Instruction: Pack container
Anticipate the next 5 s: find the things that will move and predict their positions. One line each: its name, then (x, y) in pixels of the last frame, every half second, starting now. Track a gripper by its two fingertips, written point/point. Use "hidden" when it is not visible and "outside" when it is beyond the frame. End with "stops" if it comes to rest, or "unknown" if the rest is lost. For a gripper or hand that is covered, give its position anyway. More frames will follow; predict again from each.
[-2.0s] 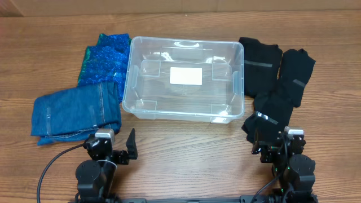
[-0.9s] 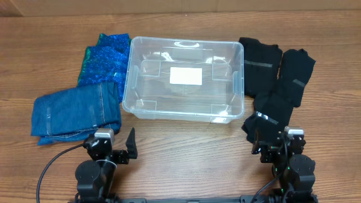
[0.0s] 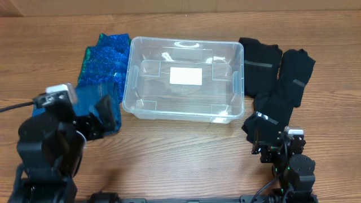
folded blue jeans: (77, 112) (77, 112) (78, 112) (78, 112) (78, 112) (80, 110) (87, 107) (71, 76) (108, 75) (158, 82) (196, 88)
robot's left gripper: (70, 103)/(106, 95) (30, 129)/(54, 103) (44, 135)/(55, 112) (35, 128)/(47, 106) (27, 139)/(42, 115) (45, 129)/(58, 110) (56, 115)/(57, 113) (33, 76)/(35, 74) (131, 33)/(134, 31) (188, 61)/(191, 59) (152, 73)/(181, 60)

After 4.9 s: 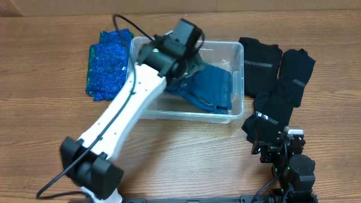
folded blue jeans: (197, 87) (188, 89) stops
blue sequined garment: (108, 65) (108, 65) (109, 65) (110, 66) (116, 67) (143, 51) (163, 73) (164, 82) (162, 83) stops
robot's left gripper: (168, 75)/(193, 62) (58, 69)/(84, 49) (81, 84)/(98, 69) (102, 77)/(105, 74) (92, 71)/(93, 70) (136, 46)/(137, 46) (168, 59)/(169, 58) (146, 80)/(163, 76) (143, 70)/(149, 70) (157, 95)/(160, 95) (129, 58)/(158, 55)

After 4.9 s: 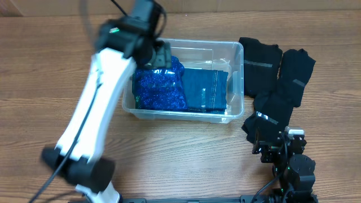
small black taped garment: (269, 122) (269, 122) (269, 122) (269, 122) (269, 122) (267, 122) (261, 118) (234, 95) (208, 72) (202, 79) (204, 80)
robot's left gripper: (138, 61)/(165, 58) (138, 73)/(160, 71) (144, 76)/(162, 76) (69, 56)/(105, 44) (48, 60)/(87, 48) stops
robot's right gripper: (257, 130)/(286, 131) (239, 135)/(263, 129) (228, 144)/(245, 136) (249, 122)/(272, 124) (276, 97)/(298, 114) (280, 111)/(296, 131) (270, 123)/(272, 127) (283, 96)/(284, 97) (215, 73)/(216, 73) (201, 72)/(222, 76) (282, 53)/(302, 68)

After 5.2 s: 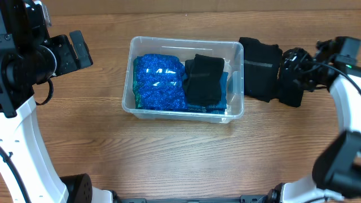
wide black taped garment: (260, 69) (260, 69) (259, 69) (258, 69) (258, 67) (257, 62) (224, 69) (205, 80) (208, 83) stops
robot's right gripper: (278, 61)/(296, 77) (258, 66)/(272, 78) (257, 68)/(271, 80) (263, 68)/(281, 82) (256, 74)/(262, 78) (271, 64)/(277, 67) (216, 70)/(222, 72) (214, 87)/(228, 91) (240, 54)/(268, 64) (302, 66)/(318, 86) (294, 75)/(303, 86)

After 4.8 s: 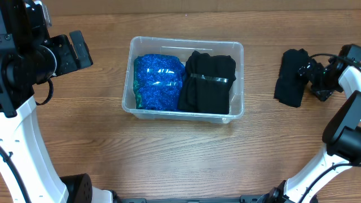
narrow black taped garment: (293, 77) (288, 82) (272, 84) (256, 86) (251, 86) (250, 87) (250, 89) (254, 61) (219, 50) (188, 45) (187, 55)
robot's right gripper: (296, 74)/(312, 92) (290, 84)/(293, 88) (251, 55)/(256, 57) (234, 54)/(255, 64) (249, 74)/(269, 84) (246, 83)/(262, 91) (249, 91)/(252, 92) (259, 53)/(260, 53) (198, 33)/(198, 33) (184, 31)/(184, 31) (187, 36)/(187, 36)

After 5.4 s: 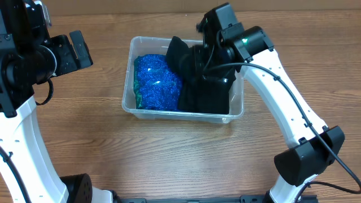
narrow black taped garment: (186, 63) (183, 69) (175, 76) (169, 79) stops
robot's right gripper: (192, 66)/(197, 66) (186, 91)/(200, 84) (167, 111)/(180, 94) (168, 81)/(181, 74) (203, 67)/(218, 63) (246, 90)/(289, 81) (309, 73)/(360, 71) (259, 109)/(294, 103) (249, 128)/(278, 123) (244, 126)/(272, 121) (242, 124)/(269, 119)

